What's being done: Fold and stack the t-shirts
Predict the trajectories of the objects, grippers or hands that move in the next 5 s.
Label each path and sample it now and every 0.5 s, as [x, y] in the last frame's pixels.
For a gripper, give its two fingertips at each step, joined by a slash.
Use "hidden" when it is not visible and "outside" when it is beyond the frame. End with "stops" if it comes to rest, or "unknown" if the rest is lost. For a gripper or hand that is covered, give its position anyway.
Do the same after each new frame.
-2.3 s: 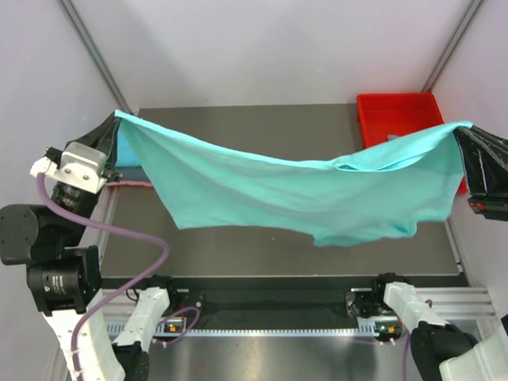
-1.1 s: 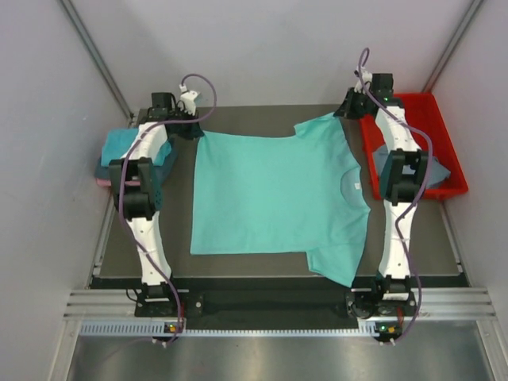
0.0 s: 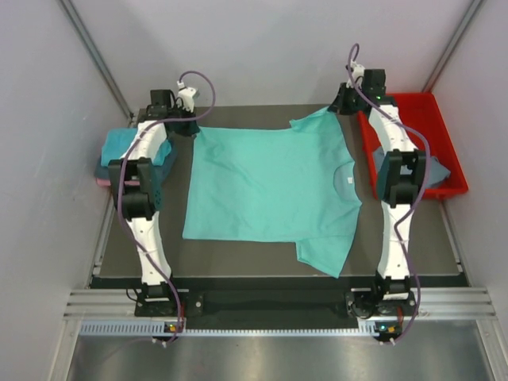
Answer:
turquoise t-shirt: [278, 189] [278, 192] [276, 200] [275, 203] stops
robot's left gripper: [199, 130]/[199, 130] [196, 140]/[196, 140] [194, 150]/[194, 150] [194, 160]/[194, 160] [195, 166]/[195, 166] [197, 177]/[198, 177] [189, 168]/[196, 167] [196, 179]/[203, 177] [194, 171]/[199, 169] [197, 168]/[197, 168] [189, 162]/[197, 160]
robot's right gripper: [328, 110]/[328, 110] [331, 121]/[331, 121] [333, 141]/[333, 141] [334, 158]/[334, 158] [333, 175]/[333, 175] [332, 175]/[334, 175] [330, 160]/[336, 160] [323, 158]/[330, 158] [319, 163]/[325, 164] [317, 167]/[323, 167] [319, 172]/[326, 171]

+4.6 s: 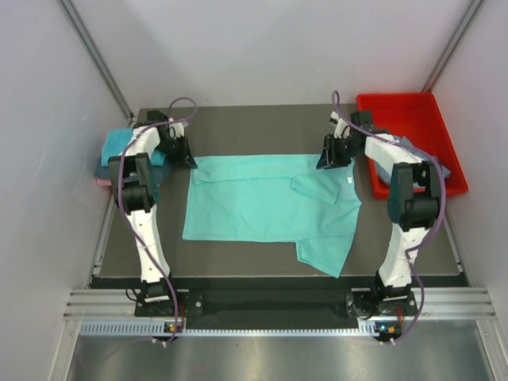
turquoise t-shirt: [275, 204] [275, 204] [275, 204] [275, 204] [275, 203] [275, 199] [273, 194] [271, 189] stops
robot's left gripper: [196, 167]/[196, 167] [187, 157]/[195, 155] [188, 166]/[197, 164] [193, 166]/[200, 164] [197, 165]/[197, 165] [200, 159]/[200, 159] [198, 154]/[198, 154] [189, 147]/[201, 146] [180, 154]/[195, 152] [191, 190]/[203, 186] [192, 192]/[204, 188]
robot's right gripper: [317, 168]/[324, 168] [321, 172]/[328, 171] [336, 159]/[344, 159] [340, 163]/[349, 162] [344, 162]/[344, 162] [342, 152]/[342, 152] [340, 149]/[340, 149] [331, 143]/[339, 142] [334, 152]/[344, 152] [324, 176]/[332, 177] [329, 180]/[330, 180]

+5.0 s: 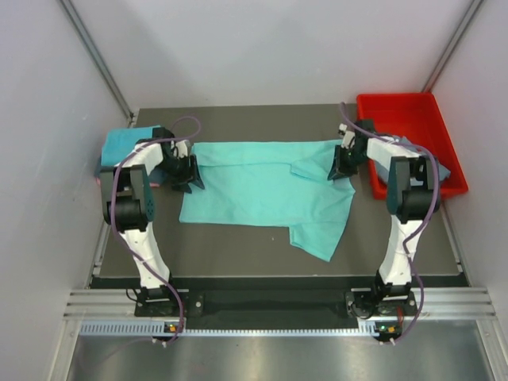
robot's left gripper: [192, 192]/[204, 188] [193, 188]/[204, 184] [182, 184]/[194, 184] [177, 184]/[190, 185] [181, 192]/[193, 192] [181, 191]/[193, 190] [183, 189]/[194, 187] [177, 199]/[189, 195] [173, 213]/[186, 210] [176, 224]/[187, 221] [184, 222]/[184, 222]
robot's right gripper: [329, 179]/[330, 179] [326, 180]/[336, 182] [315, 221]/[320, 212] [319, 252]/[319, 241] [328, 261]/[327, 250] [327, 266]/[324, 255] [325, 266]/[322, 256] [323, 260]/[323, 259] [324, 259]/[324, 258] stops

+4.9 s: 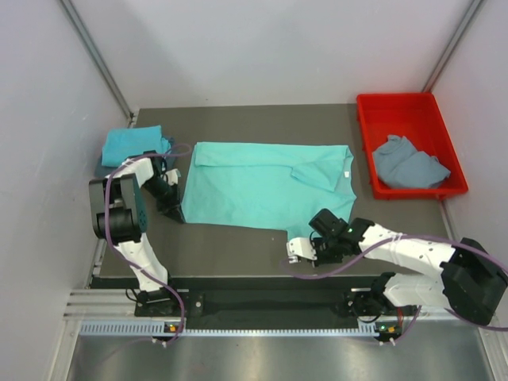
turquoise t-shirt: [271, 191] [270, 186] [271, 176] [270, 172] stops
robot's left gripper: [184, 222]/[184, 222] [184, 205]/[184, 205] [185, 176]/[185, 176] [193, 166]/[193, 166] [193, 161]/[193, 161] [188, 158]/[200, 157] [182, 169]/[197, 168] [180, 180]/[195, 179] [186, 184]/[193, 184] [192, 187]/[195, 187] [192, 187]/[195, 187]
robot's right gripper: [324, 256]/[324, 256] [320, 212]/[320, 212] [331, 181]/[331, 181] [333, 156]/[333, 156] [330, 149]/[330, 149] [328, 152]/[334, 142] [329, 143]/[347, 131] [341, 163]/[359, 160] [336, 162]/[347, 161] [336, 156]/[342, 156] [334, 160]/[343, 161]

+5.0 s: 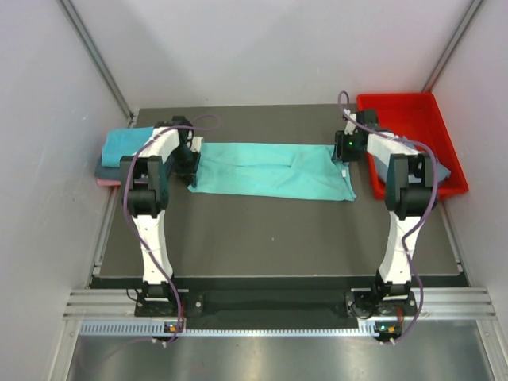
robot's left gripper: [192, 187]/[195, 187] [192, 186]/[195, 187] [193, 187]/[195, 187] [194, 193]/[194, 193] [206, 209]/[206, 209] [205, 212]/[221, 219] [185, 191]/[201, 194] [186, 183]/[200, 183] [189, 188]/[202, 188] [196, 190]/[196, 190] [207, 203]/[207, 203]
robot's right gripper: [333, 161]/[342, 161] [335, 162]/[344, 162] [335, 161]/[341, 161] [336, 155]/[336, 155] [317, 134]/[317, 134] [316, 131]/[332, 132] [326, 159]/[340, 164] [330, 168]/[343, 174] [333, 171]/[346, 176] [339, 162]/[340, 163] [330, 139]/[330, 139]

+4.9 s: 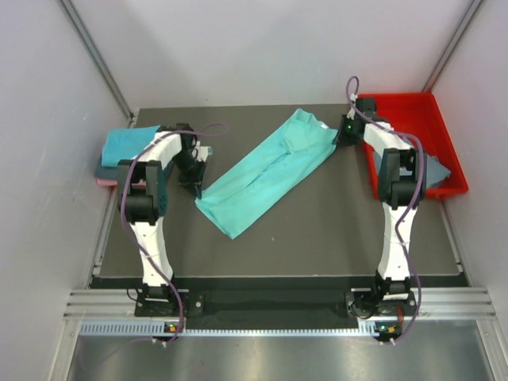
turquoise t-shirt: [268, 171] [269, 179] [268, 181] [269, 181] [268, 181] [268, 181] [268, 181] [267, 181] [269, 181] stops
robot's left gripper: [200, 198]/[200, 198] [219, 218]/[219, 218] [226, 231]/[226, 231] [235, 234]/[235, 234] [211, 207]/[224, 211] [219, 231]/[232, 228] [223, 234]/[235, 231] [222, 236]/[234, 233] [220, 235]/[232, 233] [226, 241]/[239, 237] [242, 245]/[250, 244]
robot's right gripper: [334, 143]/[334, 144] [314, 134]/[315, 134] [302, 127]/[303, 127] [290, 123]/[300, 126] [313, 139]/[327, 145] [293, 223]/[304, 232] [279, 234]/[288, 241] [270, 241]/[276, 245] [278, 242]/[278, 242] [295, 241]/[295, 241] [295, 240]/[295, 240]

